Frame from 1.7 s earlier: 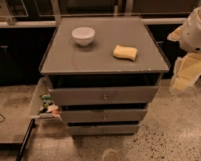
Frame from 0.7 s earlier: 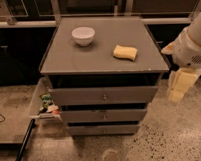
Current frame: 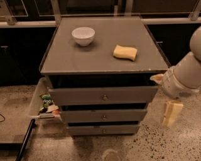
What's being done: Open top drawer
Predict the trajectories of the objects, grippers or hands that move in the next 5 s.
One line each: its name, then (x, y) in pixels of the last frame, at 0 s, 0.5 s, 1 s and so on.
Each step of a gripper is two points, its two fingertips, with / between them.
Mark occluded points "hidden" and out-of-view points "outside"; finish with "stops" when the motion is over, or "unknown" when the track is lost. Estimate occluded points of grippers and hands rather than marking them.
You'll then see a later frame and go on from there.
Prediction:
robot gripper: (150, 78)/(166, 126) (149, 79)/(163, 125) (147, 80)/(160, 124) (142, 81)/(152, 121) (137, 81)/(144, 119) (135, 80)/(141, 117) (133, 79)/(139, 115) (131, 78)/(136, 114) (128, 79)/(134, 112) (127, 80)/(131, 110) (125, 82)/(129, 108)

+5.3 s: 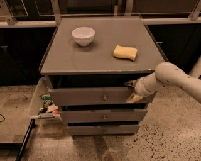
grey top drawer: (104, 90) (104, 91) (104, 93) (104, 93) (104, 93) (104, 95) (104, 97) (104, 100) (104, 100) stops
robot gripper: (124, 84)/(126, 102) (125, 87)/(126, 98) (125, 90)/(126, 101) (125, 90)/(126, 101) (126, 89)/(130, 108) (128, 89)/(133, 114) (132, 96)/(133, 109) (133, 100)/(135, 112) (133, 102)/(135, 114) (133, 102)/(135, 114) (135, 104)/(140, 125)

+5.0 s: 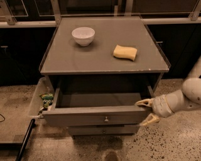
grey top drawer: (105, 102) (105, 103) (105, 103) (105, 103) (105, 103) (105, 103) (105, 103) (105, 103) (105, 104) (105, 106) (105, 107)
robot gripper: (135, 104)/(140, 125) (142, 112)/(150, 135) (146, 119)/(152, 135) (145, 116)/(152, 131) (138, 94)/(154, 130) (138, 93)/(156, 136) (134, 101)/(151, 142) (133, 103)/(147, 140) (133, 108)/(140, 131) (133, 111)/(136, 125) (133, 112)/(137, 126)

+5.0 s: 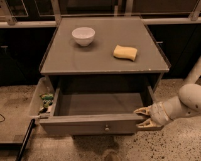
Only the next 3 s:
robot gripper: (133, 112)/(137, 126) (134, 113)/(138, 128) (134, 114)/(141, 133) (133, 105)/(150, 141) (135, 97)/(156, 141) (140, 87)/(162, 133) (144, 75)/(163, 123)

